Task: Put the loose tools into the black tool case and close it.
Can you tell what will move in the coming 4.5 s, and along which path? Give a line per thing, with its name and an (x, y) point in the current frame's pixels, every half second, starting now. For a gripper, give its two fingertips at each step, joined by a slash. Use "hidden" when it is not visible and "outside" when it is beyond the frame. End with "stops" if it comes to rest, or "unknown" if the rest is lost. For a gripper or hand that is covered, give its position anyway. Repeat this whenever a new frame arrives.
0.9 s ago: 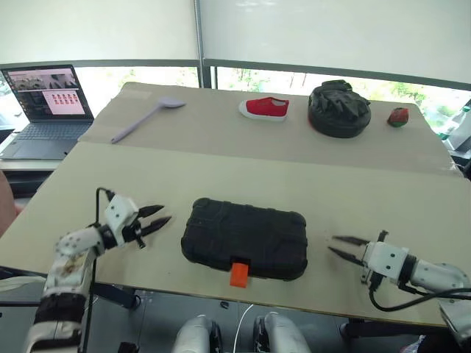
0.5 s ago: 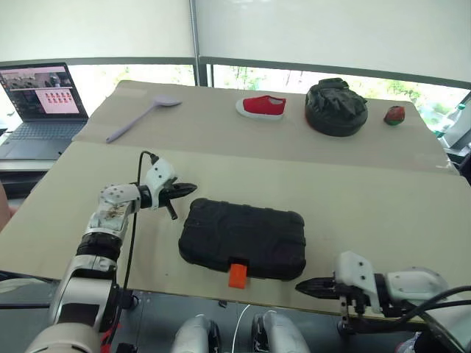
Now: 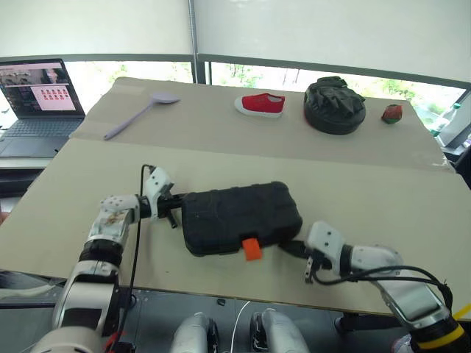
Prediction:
left gripper: (193, 196)/(193, 199) (188, 199)/(188, 201) (243, 201)/(243, 203) (257, 201)/(257, 203) (257, 203)/(257, 205) (256, 204)/(256, 207) (255, 204)/(255, 207) (254, 204)/(254, 207) (255, 206)/(255, 208) (246, 186)/(249, 195)
right gripper: (279, 243)/(279, 246) (294, 207)/(294, 209) (297, 225)/(297, 227) (287, 231)/(287, 234) (276, 237)/(276, 240) (266, 239)/(266, 241) (267, 235)/(267, 238) (267, 232)/(267, 235) (261, 225)/(261, 227) (280, 218)/(278, 222)

